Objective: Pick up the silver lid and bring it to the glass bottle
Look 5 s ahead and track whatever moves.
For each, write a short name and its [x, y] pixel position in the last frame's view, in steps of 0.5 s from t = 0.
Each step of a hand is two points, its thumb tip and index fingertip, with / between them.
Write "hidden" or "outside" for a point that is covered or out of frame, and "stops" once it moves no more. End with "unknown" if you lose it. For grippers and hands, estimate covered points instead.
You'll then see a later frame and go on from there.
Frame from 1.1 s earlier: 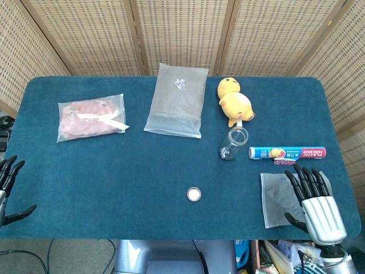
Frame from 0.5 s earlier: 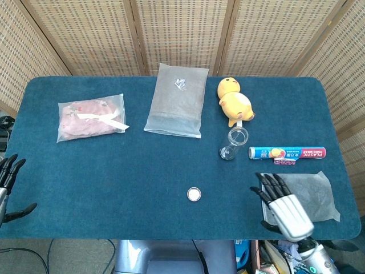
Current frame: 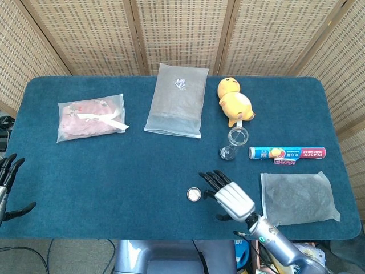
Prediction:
small round silver lid: [194, 194] [194, 194] [194, 194] [194, 194] [194, 194] [192, 187] [189, 176] [215, 134] [236, 134] stops
right robot hand: [216, 216]/[205, 197] [203, 203]/[195, 190] [197, 199]/[192, 189] [195, 197]/[191, 189] [195, 196]/[192, 190] [193, 189]/[190, 184] [189, 178]/[188, 173] [217, 135]/[214, 130] [237, 133]/[235, 129] [238, 133]/[236, 130] [240, 133]/[238, 129]

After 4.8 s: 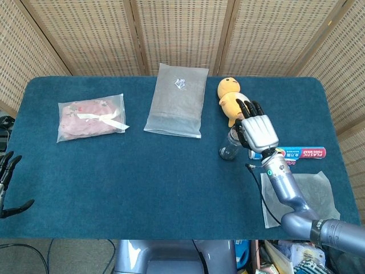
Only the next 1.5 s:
right robot hand: [239, 133]/[237, 130] [241, 133]/[239, 128] [242, 140]/[233, 107] [241, 139]/[232, 100]

